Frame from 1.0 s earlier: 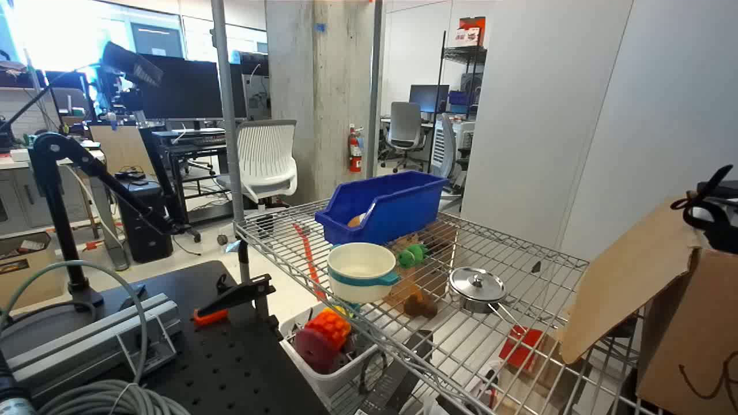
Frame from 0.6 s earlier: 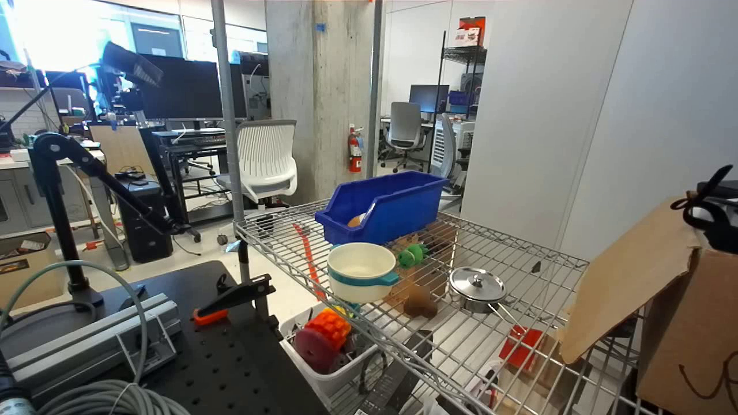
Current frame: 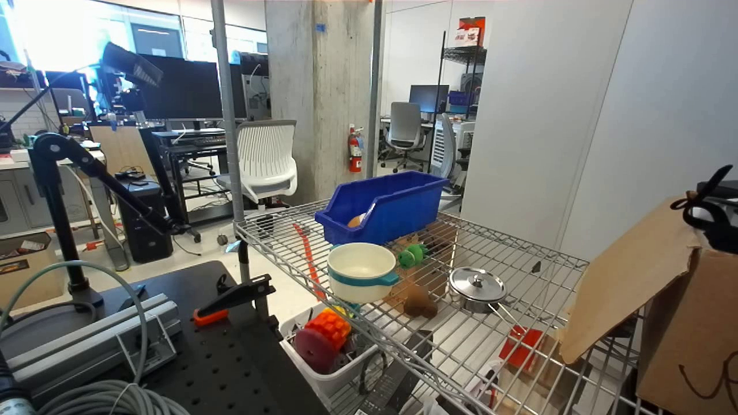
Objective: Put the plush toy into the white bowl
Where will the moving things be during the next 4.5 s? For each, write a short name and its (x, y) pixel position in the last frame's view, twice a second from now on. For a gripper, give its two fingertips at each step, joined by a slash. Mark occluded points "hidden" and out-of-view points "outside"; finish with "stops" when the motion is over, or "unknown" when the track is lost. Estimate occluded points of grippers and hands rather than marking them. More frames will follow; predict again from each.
brown plush toy: (420, 304) (420, 304) (420, 304) (420, 304) (420, 304) (419, 297) (392, 238) (356, 225) (352, 257) (354, 274)
gripper: outside (399, 203)/(369, 181) (426, 299)/(411, 263) (433, 316)/(423, 283) (430, 321)/(423, 299) (431, 310)/(428, 303) (403, 239)/(400, 235) (369, 233)/(366, 229) (359, 266)/(356, 261) (370, 278)/(362, 268)

